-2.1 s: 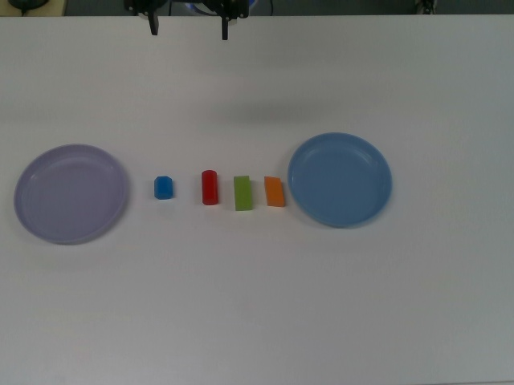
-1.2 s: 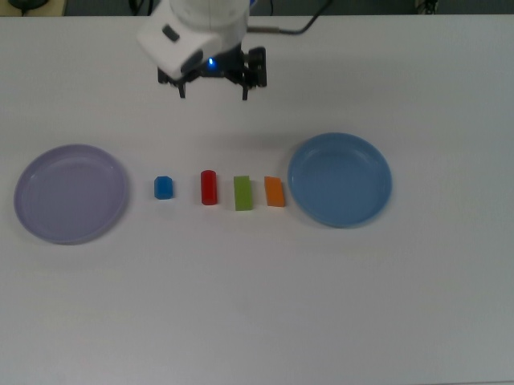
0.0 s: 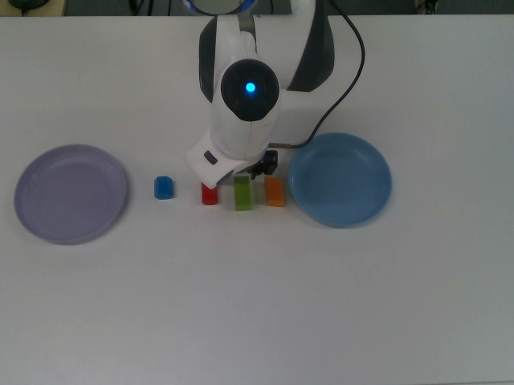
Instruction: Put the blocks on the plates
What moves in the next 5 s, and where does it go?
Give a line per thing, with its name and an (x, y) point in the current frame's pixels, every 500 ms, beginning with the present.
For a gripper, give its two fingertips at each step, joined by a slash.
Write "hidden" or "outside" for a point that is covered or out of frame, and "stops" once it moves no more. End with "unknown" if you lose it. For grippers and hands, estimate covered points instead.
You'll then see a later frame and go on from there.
green rectangular block: (243, 193) (245, 194) (253, 183) (290, 170) (319, 171) (329, 177) (331, 178) (331, 178) (330, 178) (327, 180) (322, 181)
red cylinder block: (210, 188) (198, 189) (195, 189) (201, 188) (202, 188) (197, 188) (202, 188) (196, 188) (196, 188) (201, 188) (196, 188)
blue plate: (340, 180) (340, 180) (340, 180) (340, 180) (339, 180) (339, 180) (339, 180) (339, 180) (338, 180) (334, 181) (329, 183)
gripper: (214, 173)/(252, 175) (231, 185)/(259, 188) (239, 184)/(255, 186) (291, 158)/(308, 158) (299, 162)/(315, 162) (287, 161)/(322, 161) (221, 167)/(267, 173) (208, 171)/(253, 177) (252, 179)/(291, 183) (249, 182)/(287, 187) (246, 182)/(286, 188)

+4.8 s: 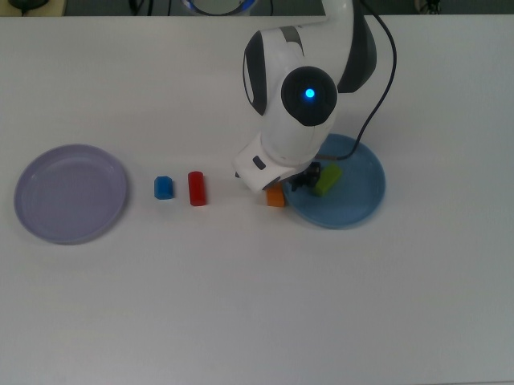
green rectangular block: (327, 180) (314, 183) (314, 183) (313, 183) (313, 183) (313, 183) (313, 183) (318, 181) stops
orange block: (275, 192) (261, 194) (260, 194) (260, 194) (260, 193) (261, 193) (258, 189) (254, 183) (250, 178) (289, 169) (323, 177)
blue plate: (334, 181) (320, 185) (319, 185) (319, 185) (319, 185) (319, 185) (319, 185) (324, 183) stops
gripper: (253, 181)/(292, 187) (233, 184)/(273, 190) (235, 183)/(281, 189) (213, 184)/(258, 192) (210, 187)/(252, 196) (220, 184)/(248, 216) (242, 158)/(259, 197) (253, 162)/(266, 192) (247, 168)/(258, 190) (294, 153)/(317, 167) (308, 170)/(335, 179)

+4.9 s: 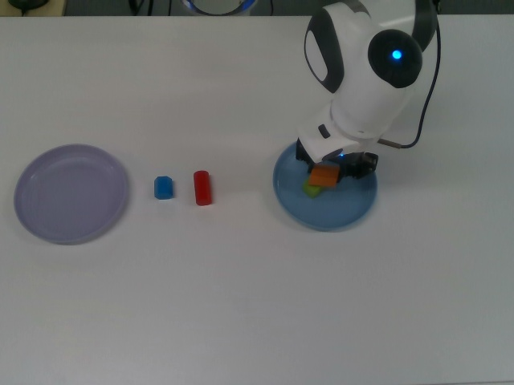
red cylinder block: (202, 188) (198, 188) (204, 188) (200, 188) (192, 190) (159, 187) (109, 179) (86, 178) (100, 192) (103, 193) (105, 193)
gripper: (313, 169)/(338, 177) (302, 167)/(345, 181) (203, 164)/(253, 171) (187, 178)/(224, 182) (183, 182)/(199, 185) (164, 179)/(181, 182) (76, 162)/(93, 165) (81, 165)/(98, 168) (87, 167)/(124, 172) (139, 169)/(183, 171) (144, 180)/(177, 183)

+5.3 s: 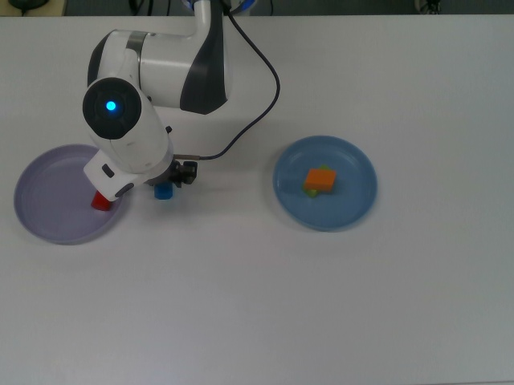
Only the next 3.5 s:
blue hexagonal block: (164, 188) (164, 188) (158, 188) (124, 180) (83, 170) (83, 175) (88, 180) (88, 180)
gripper: (153, 182)/(179, 184) (148, 185)/(176, 187) (153, 187)/(171, 188) (118, 176)/(138, 179) (69, 165)/(88, 168) (63, 164)/(99, 170) (97, 127)/(151, 140) (158, 39)/(218, 50)

